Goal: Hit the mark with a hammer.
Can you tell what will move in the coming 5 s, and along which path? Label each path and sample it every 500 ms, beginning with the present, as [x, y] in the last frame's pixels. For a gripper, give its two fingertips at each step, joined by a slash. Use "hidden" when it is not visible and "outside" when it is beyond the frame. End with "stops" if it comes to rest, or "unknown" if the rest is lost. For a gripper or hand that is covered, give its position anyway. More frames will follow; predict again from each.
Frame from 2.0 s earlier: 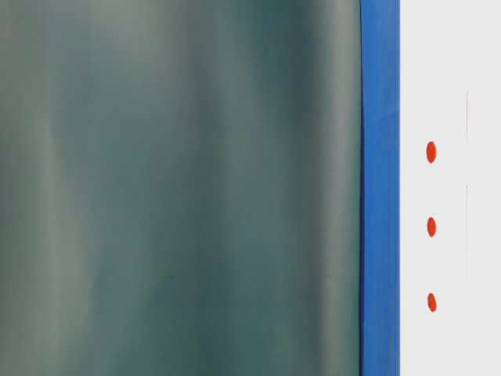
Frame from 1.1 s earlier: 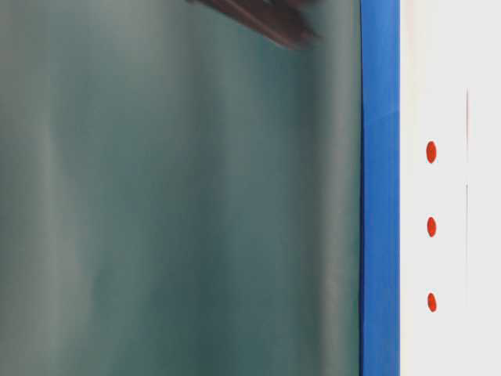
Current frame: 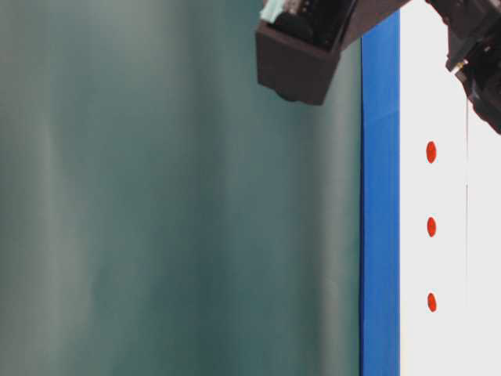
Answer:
wooden mallet: hidden hidden [498, 211] [372, 259] [300, 255] [241, 255] [186, 252] [185, 252] [179, 255] stops
robot's left gripper: outside outside outside outside outside outside outside outside outside outside [151, 324]/[92, 356]
robot's right gripper: outside outside outside [390, 169]/[388, 172] [306, 195]/[305, 192] [269, 202]/[265, 200] [205, 209]/[193, 208] [203, 208]/[189, 207] [199, 209]/[186, 208] stops

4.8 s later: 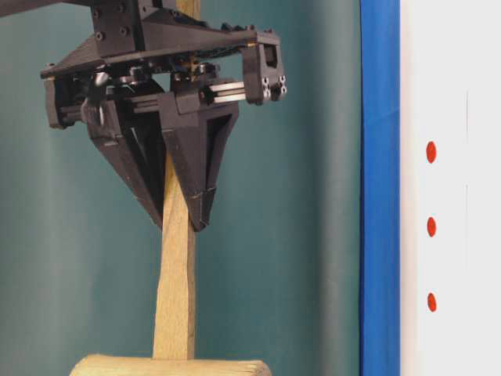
wooden mallet: [178, 255] [181, 255] [183, 256] [193, 258] [228, 258] [228, 257] [224, 255] [225, 255] [230, 255] [250, 248] [259, 217]
robot's left gripper: [145, 353]/outside [145, 324]/[100, 347] [143, 327]/[112, 342] [143, 333]/[113, 348] [165, 336]/[156, 354] [165, 337]/[156, 356] [161, 338]/[151, 358] [160, 339]/[150, 360] [158, 340]/[149, 361] [152, 356]/outside outside
robot's right gripper: [196, 210]/[183, 209] [200, 210]/[187, 209] [208, 212]/[181, 211] [220, 214]/[134, 209] [221, 191]/[191, 190] [233, 184]/[217, 182] [271, 205]/[250, 199] [261, 212]/[260, 211] [261, 213]/[259, 212] [277, 204]/[276, 204] [284, 150]/[283, 150]

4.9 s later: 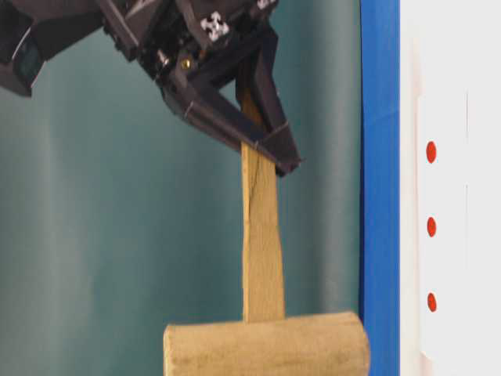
wooden mallet: [261, 219] [252, 206] [269, 201] [298, 200] [327, 198] [284, 167] [323, 147] [340, 145] [337, 129] [352, 105] [364, 83]
robot's right gripper: [284, 156]/[283, 157] [284, 146]/[283, 146] [285, 153]/[284, 152] [331, 156]/[329, 155] [401, 150]/[398, 148] [286, 102]/[285, 101] [316, 83]/[315, 82] [395, 70]/[392, 70] [282, 23]/[282, 23] [307, 6]/[306, 6] outside

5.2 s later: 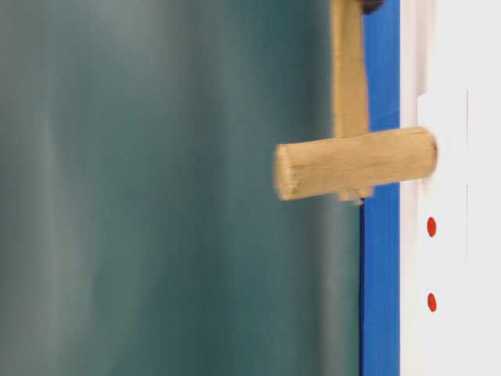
wooden mallet: [349, 90] [266, 102] [247, 170] [251, 200] [255, 230] [257, 241] [258, 240] [259, 240] [288, 239] [310, 239] [258, 255]
robot's left gripper: outside outside outside outside outside [221, 364]/outside [229, 309]/[234, 333] [238, 313]/[243, 324] [249, 318]/[254, 329] [265, 324]/[264, 333] [231, 336]/[190, 334]
robot's right gripper: outside [262, 12]/[262, 14] [272, 105]/[272, 105] [279, 197]/[279, 196] [279, 198]/[279, 197] [279, 198]/[279, 197] [278, 198]/[279, 197] [278, 198]/[279, 197] [274, 203]/[276, 197] [266, 213]/[259, 199] [263, 216]/[244, 205]

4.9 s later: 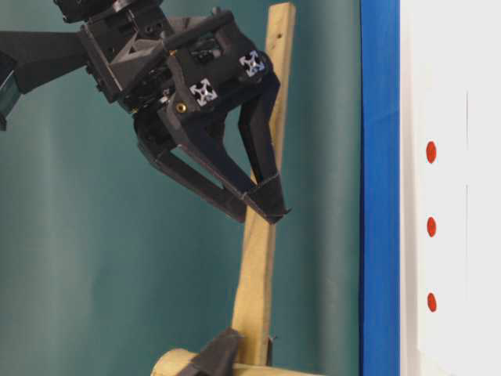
wooden mallet: [258, 255] [258, 255] [247, 255] [246, 253] [250, 251] [261, 235] [273, 208] [291, 200] [370, 218] [449, 236] hidden
robot's left gripper: [234, 332]/[200, 331] [238, 345]/[184, 341] [226, 341]/[171, 337] [225, 338]/[170, 333] [225, 337]/[170, 333] [237, 341]/[137, 335] outside outside outside outside outside
robot's right gripper: [265, 215]/[248, 204] [266, 215]/[246, 204] [283, 217]/[262, 210] [282, 218]/[278, 218] [284, 217]/[280, 217] [289, 206]/[285, 206] [293, 134]/[290, 136] [294, 123]/[293, 124] [375, 105]/[373, 107] [482, 110]/[474, 111] outside

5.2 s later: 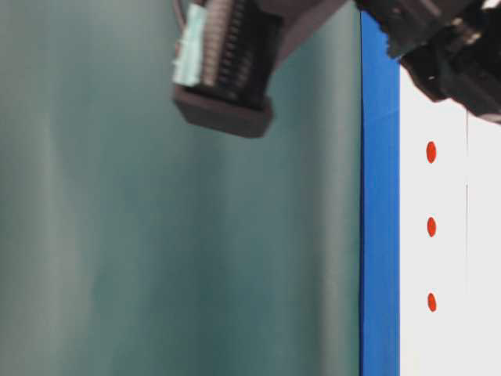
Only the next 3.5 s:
robot's right gripper: outside outside outside outside [476, 132]/[421, 147] [265, 100]/[272, 109] outside outside

